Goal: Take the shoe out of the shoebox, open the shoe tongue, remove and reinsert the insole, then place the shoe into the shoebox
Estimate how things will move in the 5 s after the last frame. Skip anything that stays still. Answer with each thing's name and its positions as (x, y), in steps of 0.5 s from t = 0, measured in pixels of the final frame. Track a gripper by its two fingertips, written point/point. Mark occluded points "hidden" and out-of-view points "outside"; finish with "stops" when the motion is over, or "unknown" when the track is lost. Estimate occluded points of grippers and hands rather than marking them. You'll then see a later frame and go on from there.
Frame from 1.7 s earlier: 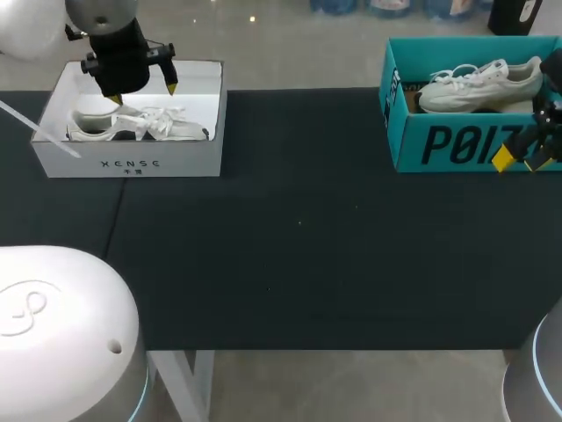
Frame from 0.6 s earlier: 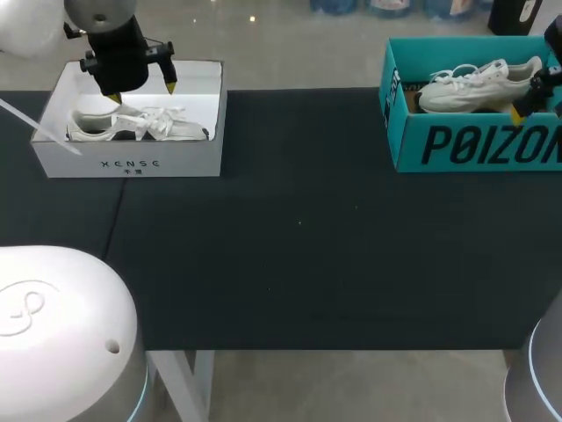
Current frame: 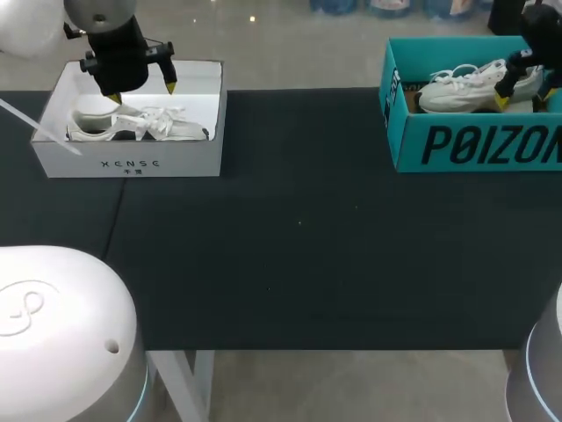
robot's right gripper: (499, 106)/(537, 99) (502, 99)/(540, 91) (513, 84)/(553, 77) (524, 74)/(560, 69) (521, 64)/(559, 60) (522, 64)/(559, 59) (524, 68)/(560, 63) (522, 72)/(558, 66) (520, 67)/(555, 60) stops

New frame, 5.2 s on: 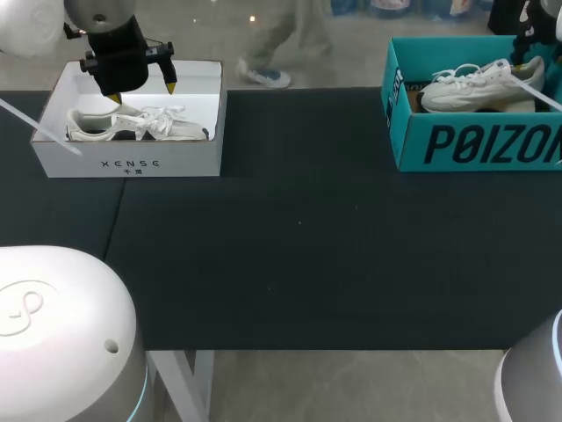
white sneaker: (481, 90) (481, 90) (481, 90) (480, 90) (483, 90) (492, 78) (501, 53) (508, 30) (499, 26) (472, 65) (460, 97)
robot's right gripper: (518, 70)/(552, 62) (520, 72)/(555, 64) (518, 76)/(553, 68) (528, 71)/(543, 67) (537, 69)/(540, 68) (545, 48)/(548, 47) (556, 15)/(559, 14) outside outside (539, 35)/(542, 35) (532, 70)/(536, 70)

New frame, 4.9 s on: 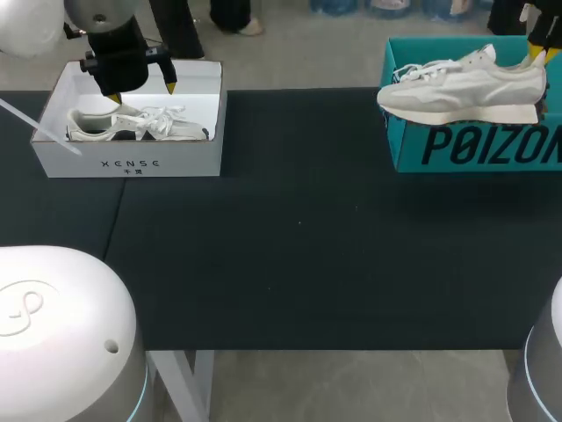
white sneaker: (464, 91) (443, 120) (416, 153) (411, 162) (405, 173) (380, 215) (351, 228) (333, 236) (328, 242) stops
robot's right gripper: (533, 64)/(537, 65) (517, 91)/(521, 92) (490, 124)/(494, 125) (484, 130)/(488, 130) (478, 141)/(482, 141) (455, 184)/(459, 184) (426, 210)/(430, 211) (404, 216)/(407, 217) (396, 223)/(400, 224) (391, 222)/(401, 224) (368, 200)/(410, 203)

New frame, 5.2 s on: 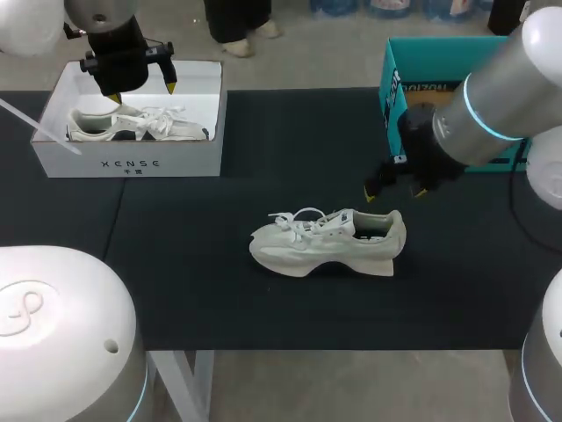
robot's right gripper: (368, 197)/(409, 194) (378, 209)/(410, 190) (382, 210)/(413, 188) (427, 218)/(435, 186) (447, 228)/(432, 189) (452, 223)/(428, 188) (458, 248)/(442, 214) (449, 268)/(440, 232) (434, 266)/(426, 227) (423, 266)/(416, 229) (407, 265)/(400, 229)

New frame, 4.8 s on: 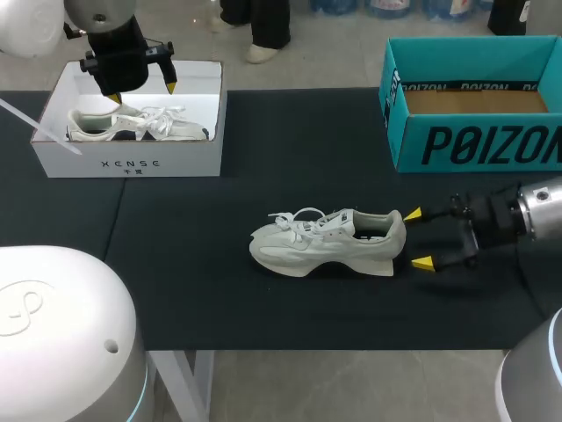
robot's left gripper: (166, 91)/(122, 101) (166, 91)/(121, 101) (166, 91)/(121, 101) (166, 91)/(122, 101) (166, 91)/(121, 101) (166, 91)/(121, 101) (182, 103)/(138, 116) (238, 135)/(200, 160) (254, 143)/(218, 167) (255, 162)/(230, 194) (244, 186)/(240, 223)
robot's right gripper: (413, 265)/(406, 228) (399, 267)/(391, 231) (388, 265)/(381, 231) (385, 270)/(378, 236) stops

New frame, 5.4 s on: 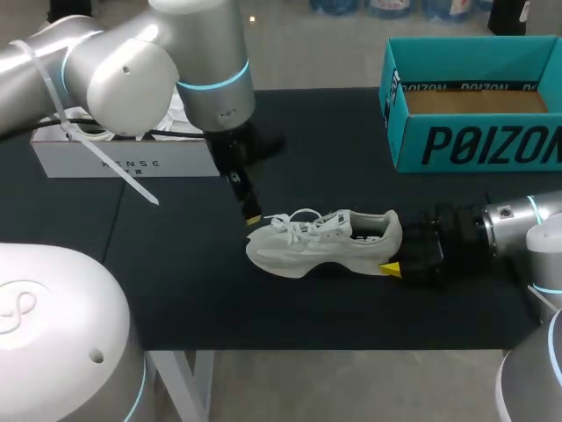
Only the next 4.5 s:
robot's left gripper: (238, 189)/(252, 222) (230, 189)/(264, 209) (257, 210)/(303, 214) (283, 211)/(329, 210) (306, 218)/(352, 221) (306, 226)/(350, 229) (315, 223)/(339, 224) (297, 212)/(298, 212) (272, 224)/(274, 224) (270, 207)/(307, 209)

